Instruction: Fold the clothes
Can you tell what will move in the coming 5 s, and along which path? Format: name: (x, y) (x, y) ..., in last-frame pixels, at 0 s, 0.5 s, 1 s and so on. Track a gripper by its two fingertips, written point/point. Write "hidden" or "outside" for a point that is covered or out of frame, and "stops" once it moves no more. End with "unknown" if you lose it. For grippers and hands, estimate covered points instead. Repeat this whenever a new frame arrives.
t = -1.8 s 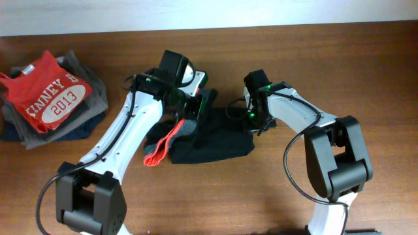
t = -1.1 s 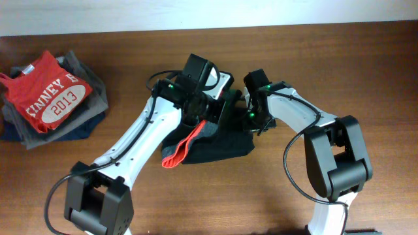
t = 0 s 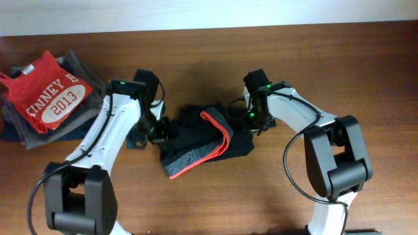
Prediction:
black shorts with red and grey waistband: (203, 136) (203, 136) (203, 136) (204, 136) (209, 134) (210, 132) (212, 130) (213, 130) (215, 129) (218, 130) (219, 131)
robot's left gripper: (146, 150)/(177, 145) (173, 168)/(176, 167) (162, 169)/(175, 167) (163, 168)/(178, 167) (185, 156)/(185, 156) (195, 112)/(195, 112) (207, 114)/(207, 114) (210, 107)/(212, 107) (214, 112)/(215, 112) (230, 119)/(230, 119) (233, 119)/(233, 119)
robot's right gripper: (247, 130)/(251, 130) (247, 130)/(251, 130) (247, 130)/(251, 130) (247, 130)/(251, 130) (247, 130)/(251, 130) (247, 130)/(251, 130) (247, 130)/(250, 130) (248, 129)/(249, 129) (248, 116)/(256, 116) (251, 114)/(255, 114) (279, 111)/(283, 112)

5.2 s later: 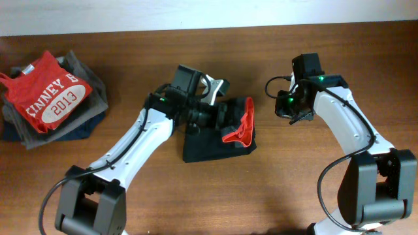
black shorts with red and grey waistband: (219, 131) (219, 130) (219, 129) (219, 129) (219, 129) (219, 129) (219, 129) (221, 129) (226, 130) stops
robot's left gripper: (236, 121)/(237, 121) (249, 115)/(249, 115) (235, 108)/(256, 110) (181, 109)/(206, 104) (173, 115)/(200, 110) (172, 116)/(199, 112) (172, 116)/(199, 112) (172, 116)/(199, 112) (182, 116)/(209, 115) (193, 113)/(221, 118) (183, 117)/(210, 121)
robot's right gripper: (281, 112)/(285, 113) (281, 113)/(285, 114) (280, 114)/(284, 115) (248, 116)/(257, 115) (230, 125)/(240, 122) (228, 126)/(238, 123) (226, 122)/(235, 120) (230, 126)/(231, 126) (258, 134)/(258, 134) (263, 140)/(263, 140) (265, 139)/(265, 139)

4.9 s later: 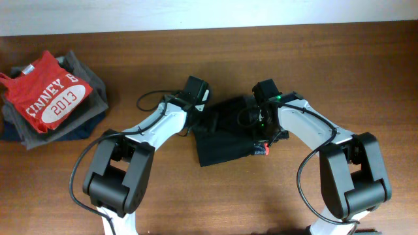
black shorts with red and grey waistband: (229, 131) (218, 129) (216, 136) (216, 136) (216, 136) (216, 136) (216, 138) (199, 129) (160, 96) (157, 90) (108, 75)
robot's left gripper: (186, 118)/(213, 123) (165, 125)/(192, 124) (163, 143)/(191, 140) (171, 99)/(200, 102) (192, 100)/(216, 107) (202, 106)/(220, 112) (214, 116)/(214, 116) (195, 104)/(195, 104) (152, 77)/(152, 77) (143, 68)/(143, 68) (76, 45)/(77, 45)
robot's right gripper: (264, 139)/(264, 139) (261, 130)/(264, 130) (262, 128)/(266, 128) (269, 118)/(274, 118) (270, 122)/(275, 122) (270, 122)/(275, 122) (270, 122)/(275, 122) stops

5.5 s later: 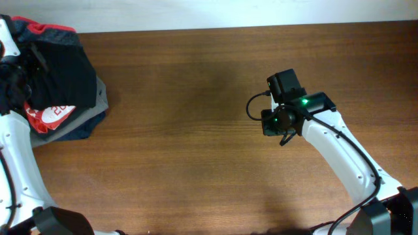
black shorts with red and grey waistband: (56, 67) (52, 67) (43, 70) (48, 68) stops
robot's left gripper: (34, 46)/(35, 46) (24, 42)/(24, 42) (8, 47)/(10, 46) outside (11, 32)/(45, 19) (122, 81)/(153, 76) (124, 128)/(157, 122) (133, 166)/(165, 167) (95, 142)/(137, 145) (91, 145)/(134, 147) (90, 146)/(133, 147)
robot's right gripper: (271, 125)/(277, 125) (271, 126)/(277, 125) (272, 128)/(277, 127) (272, 128)/(278, 128) (262, 128)/(288, 127) (258, 128)/(290, 126) (255, 150)/(287, 152) (252, 177)/(287, 173) (294, 150)/(334, 152) (297, 149)/(337, 152) (311, 147)/(352, 155)

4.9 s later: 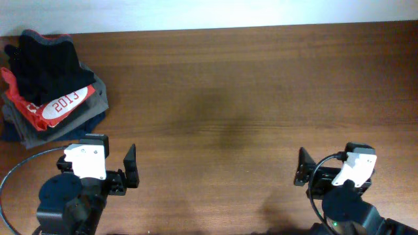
robot's left gripper: (90, 146)/(133, 147) (90, 146)/(133, 147) (90, 146)/(133, 147) (90, 146)/(133, 147) (90, 146)/(133, 147) (90, 146)/(133, 147) (90, 146)/(133, 147) (90, 146)/(133, 147) (92, 155)/(133, 155) (98, 153)/(135, 151) (101, 150)/(137, 148)
robot's right gripper: (303, 149)/(343, 154) (340, 145)/(379, 165) (296, 135)/(336, 127) (285, 142)/(321, 132) (288, 147)/(322, 137) (296, 143)/(331, 141) (298, 142)/(333, 142) stops

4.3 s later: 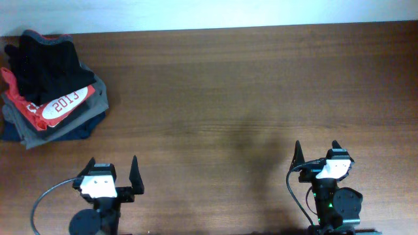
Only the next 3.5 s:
robot's left gripper: (96, 158)/(134, 157) (98, 147)/(134, 145) (102, 151)/(137, 149) stops

